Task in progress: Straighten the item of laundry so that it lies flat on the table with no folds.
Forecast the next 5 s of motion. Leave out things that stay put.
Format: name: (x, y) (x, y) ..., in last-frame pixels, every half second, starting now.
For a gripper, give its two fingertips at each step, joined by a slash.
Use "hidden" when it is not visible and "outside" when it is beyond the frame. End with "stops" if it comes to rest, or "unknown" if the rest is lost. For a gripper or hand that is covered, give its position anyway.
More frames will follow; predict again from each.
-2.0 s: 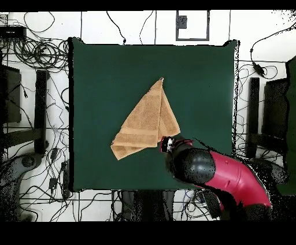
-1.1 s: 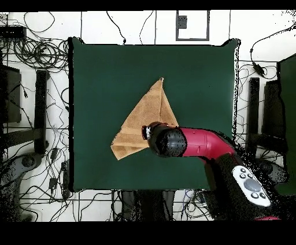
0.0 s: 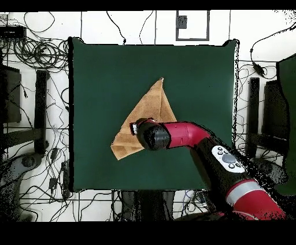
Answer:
gripper: (135, 124)/(144, 122) (137, 121)/(146, 119) (152, 119)/(161, 117) (158, 109)/(166, 106) (147, 107)/(155, 104) (141, 107)/(148, 103) (156, 96)/(164, 93) (182, 90)/(191, 86) (173, 92)/(181, 88) (162, 95)/(170, 92) (160, 93)/(168, 89)

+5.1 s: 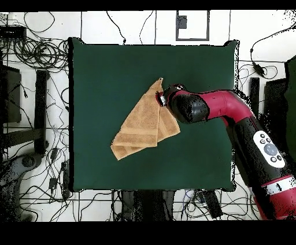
gripper: (160, 92)/(168, 88) (157, 88)/(166, 84) (151, 89)/(160, 85) (155, 105)/(163, 101) (183, 123)/(191, 119) (185, 126)/(194, 122) (175, 135)/(183, 131) (168, 134)/(176, 129) (164, 130)/(172, 125) (160, 134)/(167, 129) (150, 139)/(158, 134)

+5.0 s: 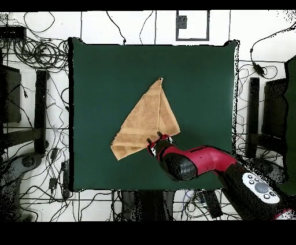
gripper: (150, 139)/(158, 134) (140, 140)/(148, 136) (138, 142)/(146, 137) (144, 146)/(152, 143) (145, 151)/(152, 148) (149, 148)/(156, 145) (157, 142)/(165, 139) (159, 138)/(167, 135) (157, 138)/(164, 135) (152, 138)/(159, 134) (148, 138)/(156, 134)

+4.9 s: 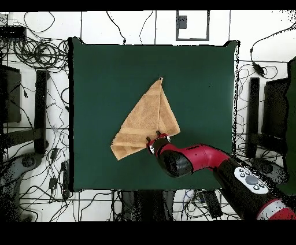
gripper: (148, 138)/(156, 134) (148, 137)/(155, 133) (151, 137)/(158, 133) (156, 137)/(164, 133) (154, 137)/(161, 133) (154, 137)/(161, 133) (153, 136)/(161, 133) stops

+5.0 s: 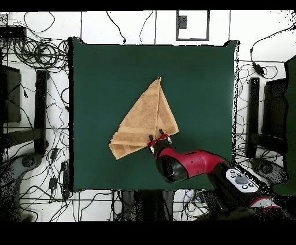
gripper: (152, 136)/(159, 132) (152, 136)/(159, 132) (152, 136)/(159, 132) (151, 136)/(159, 132) (149, 135)/(156, 131) (148, 135)/(156, 131) (148, 135)/(156, 131) (147, 135)/(154, 130) (144, 133)/(151, 130) stops

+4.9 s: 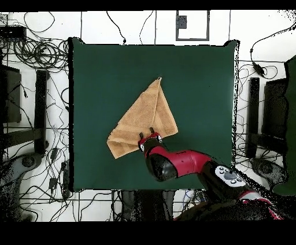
gripper: (142, 134)/(150, 130) (140, 134)/(148, 130) (139, 134)/(147, 131) (136, 135)/(143, 132) (134, 136)/(141, 133) (132, 137)/(140, 134) (126, 140)/(134, 137) (122, 145)/(130, 143) (120, 148)/(128, 145) (119, 147)/(127, 144) (118, 146)/(126, 143)

